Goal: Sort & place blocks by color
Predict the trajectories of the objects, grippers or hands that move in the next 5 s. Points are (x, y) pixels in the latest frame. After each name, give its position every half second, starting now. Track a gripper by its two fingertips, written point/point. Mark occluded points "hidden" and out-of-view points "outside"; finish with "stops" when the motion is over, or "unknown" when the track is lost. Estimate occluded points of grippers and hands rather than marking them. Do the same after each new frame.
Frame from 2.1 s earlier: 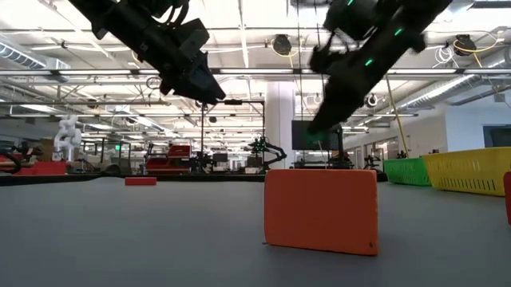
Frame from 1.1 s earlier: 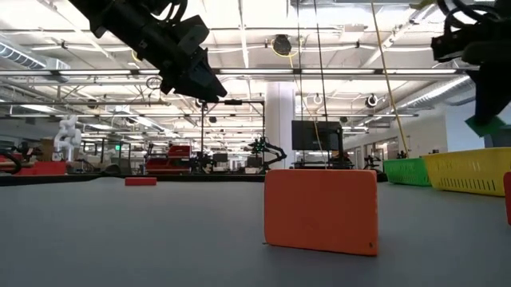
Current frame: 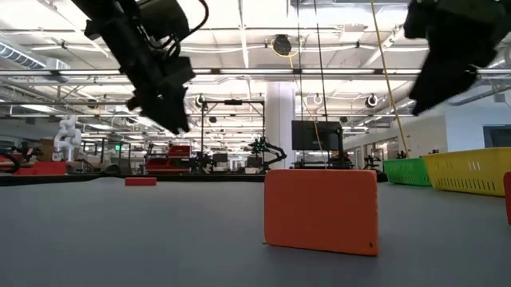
flat red block: (141, 181) (141, 181) (141, 181) (150, 177) (174, 164) (248, 111) (295, 46) (292, 33) (332, 116) (389, 184) (414, 191)
robot's left gripper: (180, 133)/(189, 131) (141, 144)/(149, 147) (135, 169)/(144, 173) (132, 188)/(138, 190) (163, 169)/(167, 168) (251, 116)/(251, 108) (295, 54)/(297, 42) (296, 47)/(298, 36) (294, 41)/(295, 38) (283, 64)/(284, 62) (270, 90)/(274, 82)
robot's right gripper: (409, 95)/(414, 109) (381, 85)/(378, 103) (380, 90)/(376, 105) (377, 91)/(374, 106) (376, 91)/(374, 106) (349, 25)/(347, 58) (330, 1)/(325, 36) outside/(292, 30) (289, 17)/(295, 45) (299, 68)/(304, 81) (387, 130)/(367, 130)

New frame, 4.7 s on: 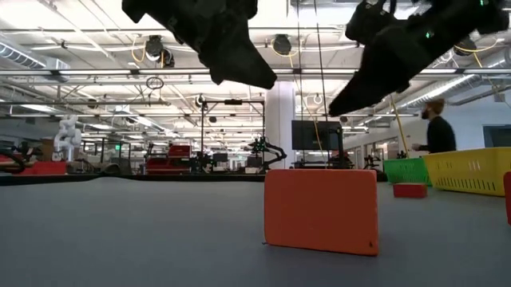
flat red block: (410, 191) (417, 191) (423, 191) (430, 191) (432, 191) (438, 191) hidden hidden hidden hidden hidden
robot's left gripper: (272, 85)/(274, 80) (267, 94)/(270, 86) (263, 99)/(266, 91) (261, 101)/(264, 93) (261, 101)/(263, 94) (261, 101)/(264, 93) (261, 101)/(264, 93) (261, 101)/(264, 93) (262, 101)/(264, 94) (271, 82)/(275, 74) (269, 83)/(271, 74)
robot's right gripper: (330, 107)/(332, 113) (415, 159)/(382, 149) (431, 192)/(395, 181) (424, 192)/(406, 188) (431, 180)/(398, 172) (449, 196)/(418, 187) (439, 186)/(425, 183) outside outside outside outside

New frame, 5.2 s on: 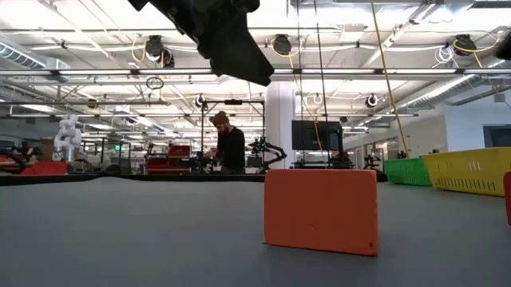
red cube block: (509, 198) (509, 198) (509, 198) hidden hidden (402, 108) hidden hidden hidden hidden hidden
robot's left gripper: (269, 83)/(271, 73) (269, 77)/(271, 64) (266, 61)/(267, 42) (255, 54)/(253, 32) (254, 55)/(251, 34) (254, 55)/(251, 34) (244, 67)/(240, 48) (243, 66)/(239, 46) (243, 66)/(240, 46) (243, 66)/(239, 46) (238, 70)/(234, 50)
robot's right gripper: outside outside outside/(492, 167) outside/(484, 188) outside (406, 112)/(404, 111) (491, 83)/(476, 93) outside outside outside outside/(466, 90)

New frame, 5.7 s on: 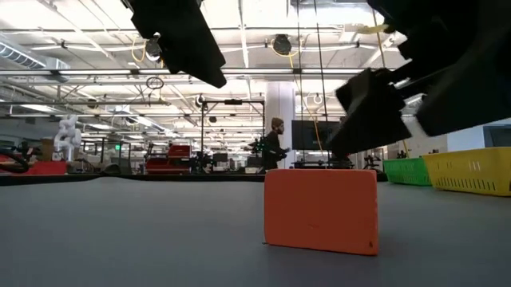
orange triangular block: (321, 211) (321, 211) (321, 211) (319, 211) (319, 212) (293, 211) (267, 208) (242, 204) (223, 201) stops
robot's right gripper: (411, 112)/(337, 142) (373, 157)/(300, 172) (379, 179)/(316, 187) (371, 179)/(326, 185) (358, 166)/(322, 174) (330, 198)/(316, 197) (305, 200)/(302, 200) (297, 192)/(293, 191) (279, 126)/(267, 148) (234, 139)/(242, 163) (212, 211)/(234, 208)

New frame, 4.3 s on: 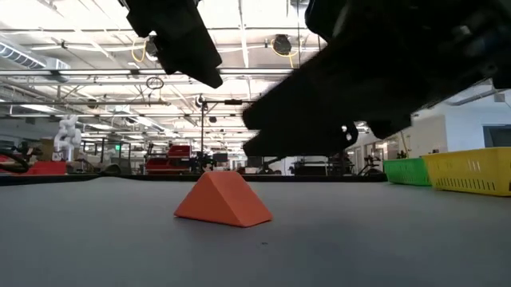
orange triangular block: (223, 201) (222, 202) (218, 197) (238, 180) (321, 100) (384, 93) (395, 105) hidden hidden hidden hidden
robot's left gripper: (219, 85)/(216, 66) (218, 85)/(214, 66) (216, 85)/(213, 66) (217, 85)/(212, 66) (215, 86)/(211, 67) (212, 85)/(205, 66) (211, 85)/(205, 65) (211, 84)/(204, 65) (211, 84)/(204, 65) (211, 84)/(204, 65) (206, 83)/(202, 59)
robot's right gripper: (252, 118)/(254, 149) (201, 194)/(223, 196) (223, 210)/(234, 208) (240, 180)/(245, 177) (322, 103)/(324, 100) (385, 93)/(389, 90) (401, 106)/(407, 102) (412, 126)/(421, 119) (375, 119)/(385, 120) (330, 96)/(331, 114) (313, 20)/(303, 43)

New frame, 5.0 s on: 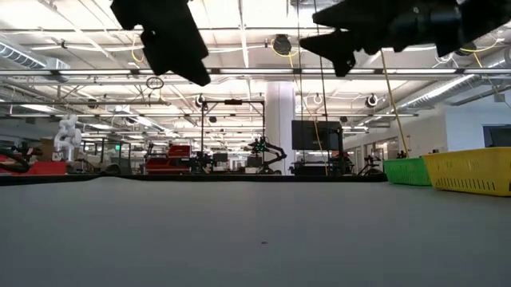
orange hexagonal block: hidden hidden hidden hidden (13, 200) (46, 177) (129, 121) (230, 61) (283, 12) (279, 4) (281, 2)
robot's left gripper: (206, 83)/(202, 59) outside outside outside outside (11, 196)/outside outside (236, 74)/(235, 71) (296, 16)/(298, 12) outside outside
robot's right gripper: (313, 20)/(303, 43) (292, 3)/(277, 31) outside outside outside outside outside outside outside outside outside

